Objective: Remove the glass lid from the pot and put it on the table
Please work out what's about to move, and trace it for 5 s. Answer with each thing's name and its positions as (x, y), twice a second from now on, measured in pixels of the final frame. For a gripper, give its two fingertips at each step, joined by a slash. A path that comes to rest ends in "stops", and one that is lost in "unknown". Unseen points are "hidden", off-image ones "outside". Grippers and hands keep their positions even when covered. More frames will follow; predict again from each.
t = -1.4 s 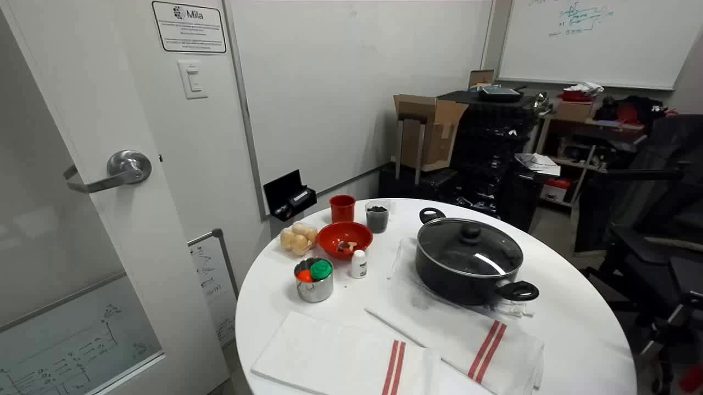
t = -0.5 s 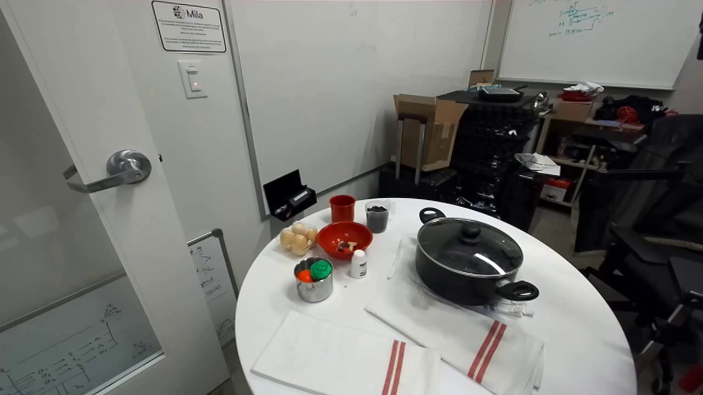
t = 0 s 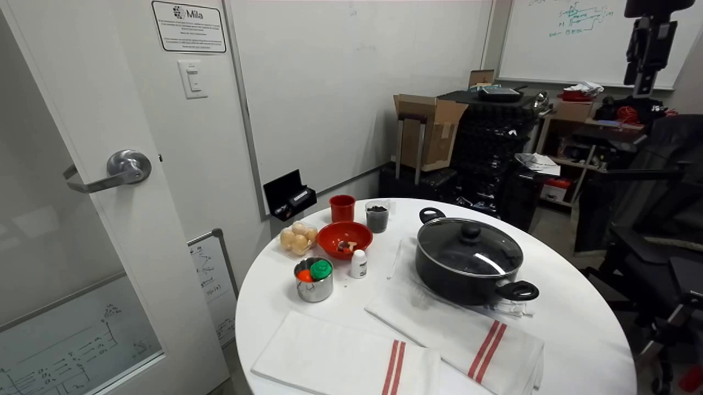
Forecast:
gripper: (632, 83)/(640, 96) (570, 109)/(579, 125) (523, 133)/(536, 147) (494, 154)/(507, 167) (481, 171)/(491, 185) (477, 190)/(488, 205) (474, 205)/(485, 221) (470, 217)/(482, 234) (470, 225)/(482, 242) (471, 229)/(478, 240) (471, 228)/(476, 238)

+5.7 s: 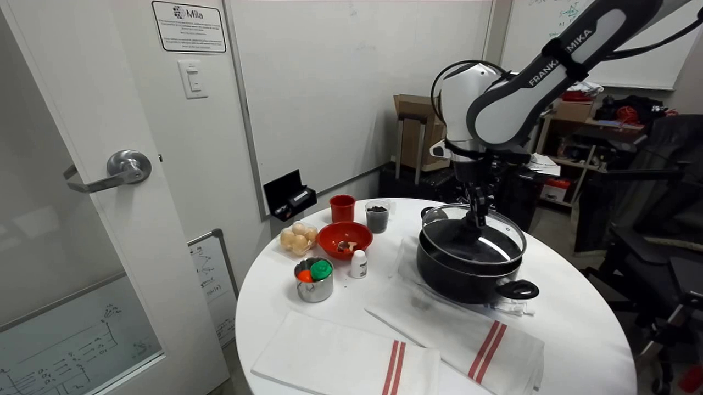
glass lid with black knob: (473, 233) (468, 214) (448, 205) (423, 197) (409, 204) (396, 214) (387, 232) (384, 251) (386, 270) (391, 293) (398, 321)
gripper: (476, 215)/(481, 225) (472, 196)/(478, 207) (451, 183)/(458, 195) (424, 176)/(435, 189) (402, 177)/(416, 190) (393, 193)/(409, 204) (381, 209)/(400, 218) (378, 228)/(398, 238) (379, 241)/(398, 252) (383, 266)/(403, 277) (390, 293)/(410, 304)

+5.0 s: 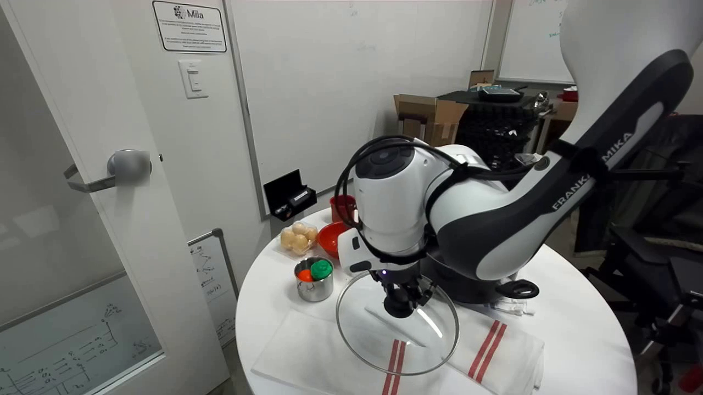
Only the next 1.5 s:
glass lid with black knob: (398, 321) (399, 327) (401, 332) (402, 336)
gripper: (390, 293)/(410, 304) (394, 306)/(414, 316) (393, 306)/(413, 315) (384, 297)/(422, 315)

